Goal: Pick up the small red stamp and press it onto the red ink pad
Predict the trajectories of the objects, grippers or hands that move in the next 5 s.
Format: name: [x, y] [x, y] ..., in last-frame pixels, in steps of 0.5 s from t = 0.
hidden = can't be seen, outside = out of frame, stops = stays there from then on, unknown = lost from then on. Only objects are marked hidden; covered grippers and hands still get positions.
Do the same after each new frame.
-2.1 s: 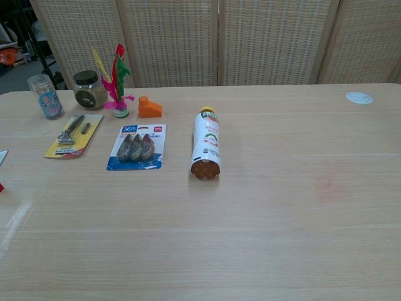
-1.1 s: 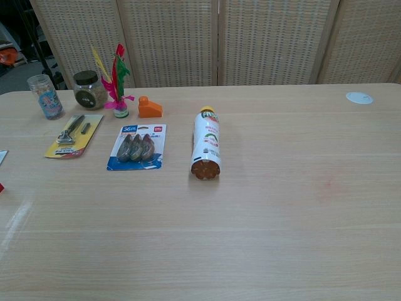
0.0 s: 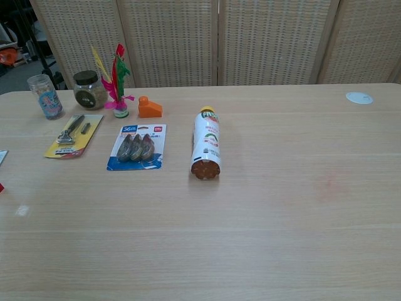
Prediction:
small red stamp: [1, 187] [1, 187] [1, 187] [1, 177] [1, 152] hidden hidden hidden hidden hidden hidden

